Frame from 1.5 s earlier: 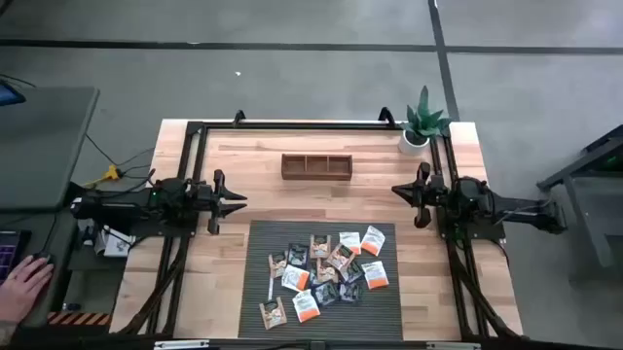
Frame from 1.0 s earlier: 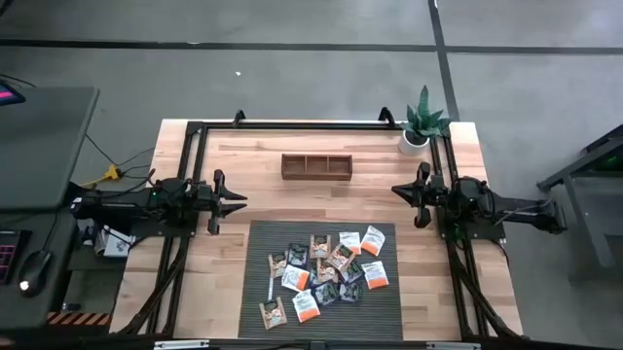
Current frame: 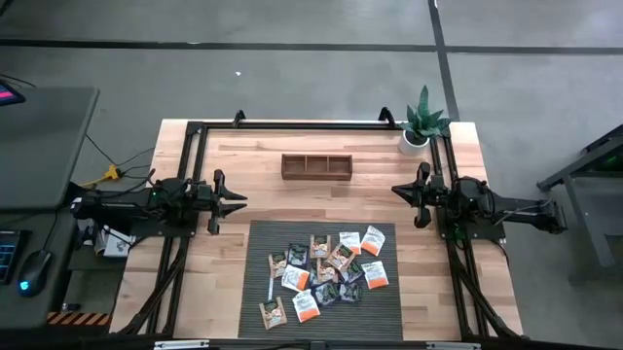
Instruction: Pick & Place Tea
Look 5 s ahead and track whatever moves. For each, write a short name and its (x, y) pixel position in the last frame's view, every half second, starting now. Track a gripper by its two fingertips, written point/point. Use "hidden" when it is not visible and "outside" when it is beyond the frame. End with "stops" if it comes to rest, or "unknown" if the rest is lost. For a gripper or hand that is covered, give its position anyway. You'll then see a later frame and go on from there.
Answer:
robot's right gripper: (391, 189)/(391, 188) (391, 189)/(391, 188) (391, 189)/(391, 188) (391, 189)/(391, 188) (391, 189)/(391, 189) (391, 186)/(391, 185) (384, 206)/(386, 201) (385, 226)/(387, 221) (383, 232)/(386, 228) (380, 239)/(382, 234) (376, 240)/(378, 234)

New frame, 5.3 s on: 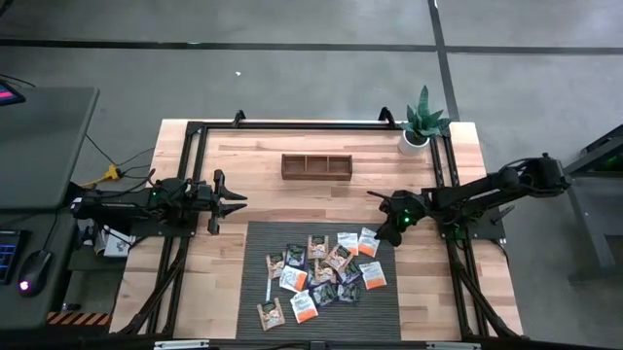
white and orange tea packet: (369, 242) (368, 242) (367, 245) (367, 246) (366, 246) (364, 244) (363, 242) (365, 232) (366, 224) (346, 176) (332, 170)
robot's right gripper: (374, 239)/(377, 233) (375, 241)/(377, 236) (371, 242)/(373, 238) (372, 238)/(374, 231) (369, 240)/(371, 233) (369, 240)/(371, 233) (370, 239)/(370, 238) (372, 233)/(372, 233) (368, 202)/(368, 202) (359, 172)/(359, 172) (336, 162)/(336, 162)

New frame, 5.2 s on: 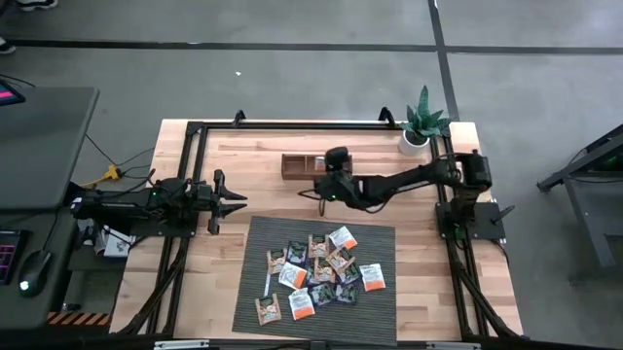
robot's right gripper: (325, 159)/(325, 159) (318, 155)/(318, 155) (318, 152)/(318, 152) (316, 152)/(316, 152) (317, 153)/(316, 150) (317, 155)/(317, 149) (321, 155)/(321, 148) (322, 157)/(323, 149) (329, 156)/(329, 149) (340, 212)/(338, 203) (343, 229)/(339, 221)

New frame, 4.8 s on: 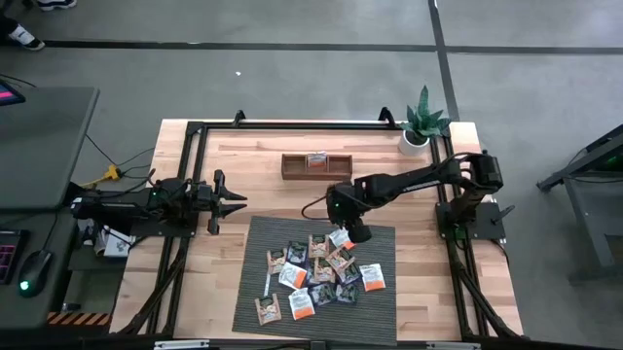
white and orange tea packet: (343, 238) (343, 238) (343, 238) (343, 238) (341, 238) (340, 235) hidden (321, 178) (318, 167) (315, 160) (314, 161)
robot's right gripper: (342, 226)/(339, 218) (342, 234)/(339, 225) (342, 234)/(338, 226) (344, 235)/(340, 227) (342, 233)/(341, 230) (341, 227)/(341, 227) (335, 209)/(335, 209) (328, 178)/(328, 178) (324, 158)/(324, 158) (322, 152)/(322, 152) (319, 157)/(319, 157)

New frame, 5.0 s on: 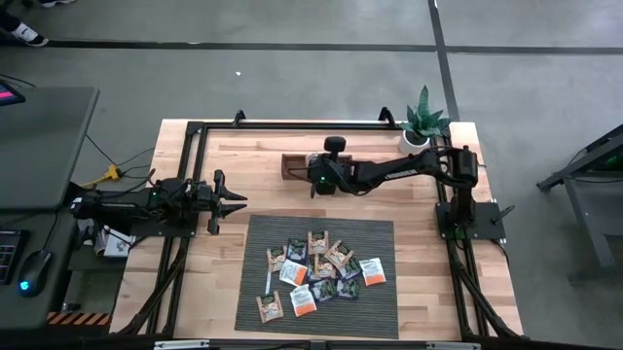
robot's right gripper: (319, 157)/(319, 157) (319, 158)/(321, 152) (320, 160)/(322, 153) (342, 203)/(342, 195) (363, 235)/(361, 227) (370, 258)/(368, 250) (372, 265)/(371, 258) (373, 265)/(371, 257) (372, 261)/(371, 260) (372, 259)/(372, 258) (358, 218)/(358, 218)

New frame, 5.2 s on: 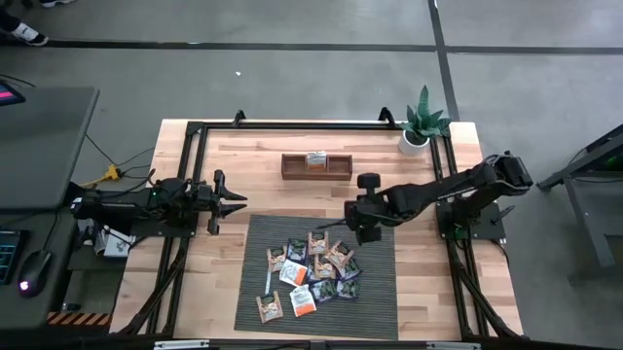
robot's right gripper: (356, 204)/(356, 204) (344, 185)/(344, 185) (322, 159)/(322, 159) (318, 156)/(318, 156) (317, 160)/(317, 159) (322, 153)/(322, 147) (317, 194)/(316, 187) (316, 230)/(314, 223) (313, 246)/(309, 240) (312, 280)/(308, 274) (306, 282)/(303, 276)

